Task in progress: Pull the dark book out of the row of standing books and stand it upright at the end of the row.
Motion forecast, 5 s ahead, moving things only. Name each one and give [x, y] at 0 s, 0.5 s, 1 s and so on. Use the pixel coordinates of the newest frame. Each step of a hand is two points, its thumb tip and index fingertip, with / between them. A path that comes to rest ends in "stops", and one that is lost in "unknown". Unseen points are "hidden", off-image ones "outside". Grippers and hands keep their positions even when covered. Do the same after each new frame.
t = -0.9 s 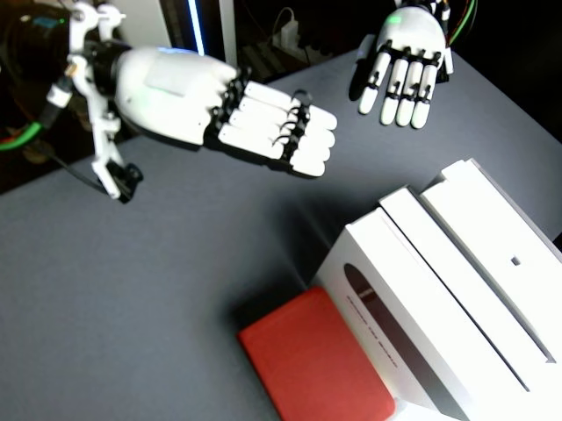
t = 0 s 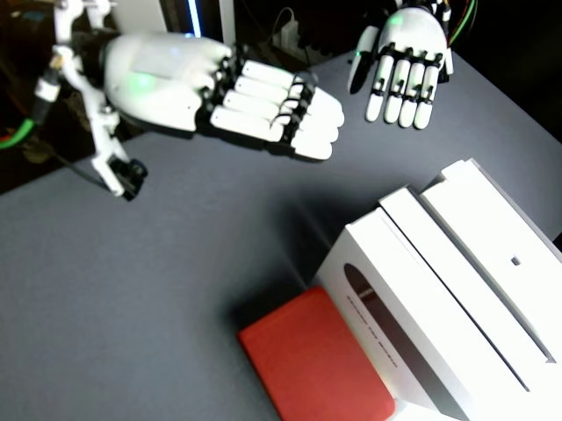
dark hardcover book: [453, 293] [453, 293] [453, 293] [446, 279] [438, 265] [425, 250] [390, 230] [355, 209] [327, 194] [326, 202] [325, 209]
left robot hand: [262, 116]/[340, 109] [272, 118]/[386, 110] [332, 149]/[483, 139] [332, 146]/[472, 142] [332, 143]/[460, 145] [328, 138]/[442, 145] [311, 126]/[396, 134] [293, 113]/[350, 123] [274, 106]/[312, 104] [248, 121]/[307, 53] [222, 136]/[303, 2]
right robot hand: [352, 91]/[371, 119] [357, 89]/[380, 118] [363, 88]/[385, 114] [363, 88]/[386, 115] [364, 89]/[387, 117] [365, 90]/[388, 118] [367, 91]/[390, 119] [368, 92]/[392, 121] [370, 92]/[396, 120] [372, 88]/[410, 112] [373, 84]/[423, 104]

